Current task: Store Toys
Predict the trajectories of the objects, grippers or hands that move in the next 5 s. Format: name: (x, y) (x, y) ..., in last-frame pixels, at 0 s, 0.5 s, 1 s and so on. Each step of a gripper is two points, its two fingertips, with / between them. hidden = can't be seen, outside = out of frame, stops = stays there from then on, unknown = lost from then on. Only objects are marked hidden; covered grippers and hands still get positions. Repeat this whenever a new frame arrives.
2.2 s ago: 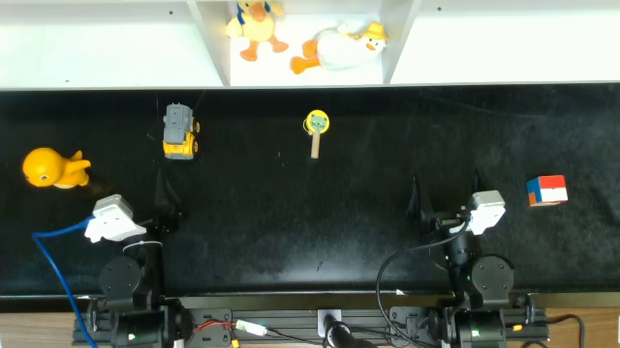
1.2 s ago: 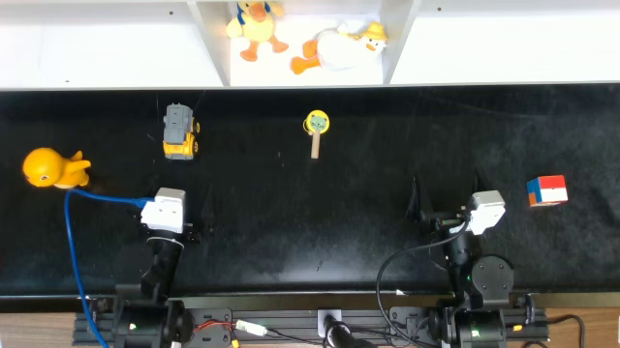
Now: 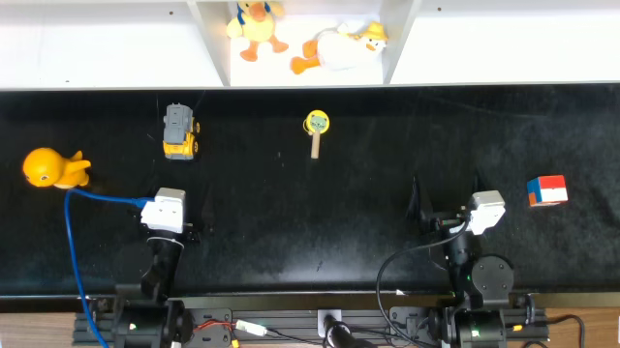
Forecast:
yellow dinosaur toy: (55, 168) (55, 168) (55, 168) (55, 168) (55, 168) (55, 168) (55, 168) (56, 167) (56, 165) (50, 127) (63, 82)
robot's left gripper: (159, 177)/(210, 184) (162, 183)/(211, 189) (59, 214)/(119, 189) (9, 211)/(60, 170) (18, 207)/(65, 168) (18, 196)/(66, 165) (16, 192)/(65, 167) (37, 181)/(73, 165) (40, 173)/(61, 164) (22, 141)/(42, 133) (59, 80)/(82, 73)

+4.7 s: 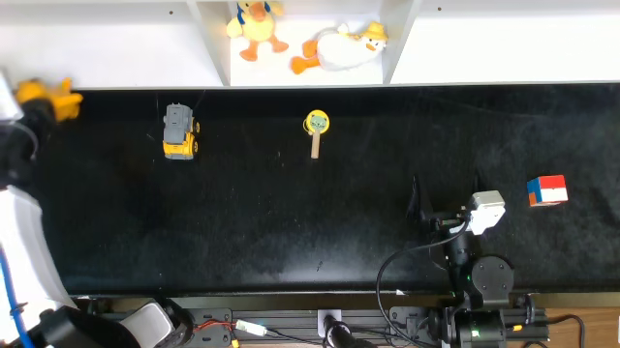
yellow dinosaur toy: (46, 102) (75, 70) (64, 53) (60, 46) (58, 42) stops
robot's left gripper: (30, 107)/(51, 100) (59, 78)/(80, 71) (47, 62)/(68, 54) (39, 52)/(62, 44) (28, 57)/(72, 39) (31, 67)/(78, 47) (35, 115)/(89, 93) (135, 128)/(184, 122) (151, 139)/(195, 133) (163, 134)/(189, 132) (165, 139)/(188, 136)

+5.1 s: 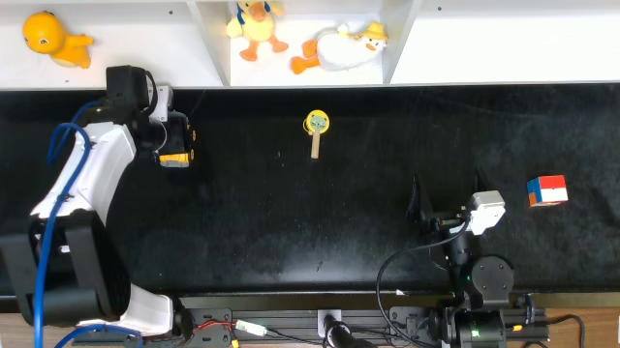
grey and yellow toy truck: (176, 138) (154, 92) (155, 64) (158, 60) stops
robot's left gripper: (164, 141)/(187, 138) (139, 89)/(165, 86) (141, 64)/(166, 61) (137, 59)/(177, 55) (136, 72)/(182, 66) (113, 98)/(167, 92) (112, 120)/(167, 112) (91, 139)/(151, 131) (111, 185)/(162, 172) (110, 185)/(156, 168) (112, 189)/(156, 170)

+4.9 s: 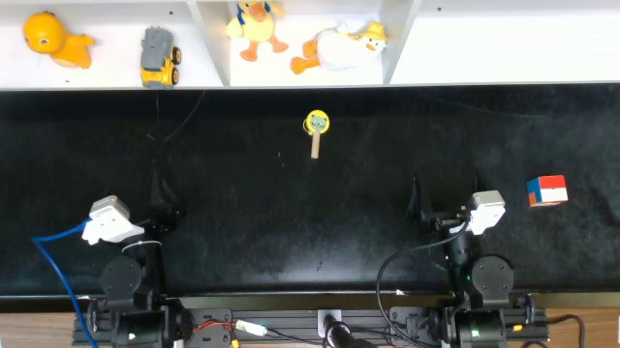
robot's right gripper: (418, 176)/(469, 171) (418, 176)/(469, 171) (418, 176)/(469, 171) (415, 175)/(450, 173) (396, 184)/(431, 181) (355, 147)/(401, 134) (299, 156)/(344, 144) (297, 155)/(338, 151) (300, 151)/(328, 150) (319, 159)/(320, 159) (322, 171)/(322, 171)

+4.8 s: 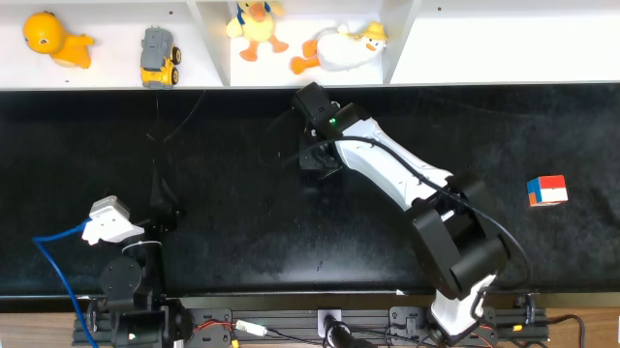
yellow rattle drum with wooden handle: hidden hidden hidden (487, 103) (476, 82) (462, 56) (448, 41) (441, 42) stops
robot's right gripper: (318, 162)/(318, 162) (330, 182)/(330, 182) (409, 183)/(409, 183) (473, 131)/(473, 131) (458, 94)/(458, 94) (449, 66)/(449, 66) (434, 62)/(455, 62) (424, 71)/(468, 75) (442, 115)/(494, 134) (520, 146)/(545, 200) (568, 164)/(582, 216)

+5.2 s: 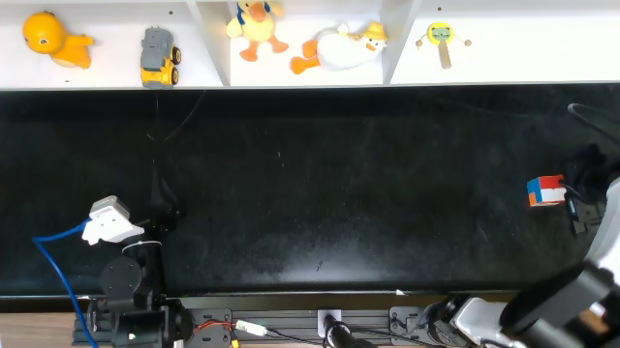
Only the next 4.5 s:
multicoloured puzzle cube: (547, 190) (547, 190) (547, 190) hidden hidden hidden (553, 71) (538, 63) (540, 58) (545, 46)
robot's right gripper: (559, 172)/(577, 220) (547, 171)/(569, 214) (542, 169)/(560, 208) (534, 172)/(545, 195) (533, 178)/(543, 195) (552, 127)/(572, 139) (538, 78)/(563, 79) (523, 58)/(547, 55) (522, 58)/(544, 55) (533, 39)/(553, 36)

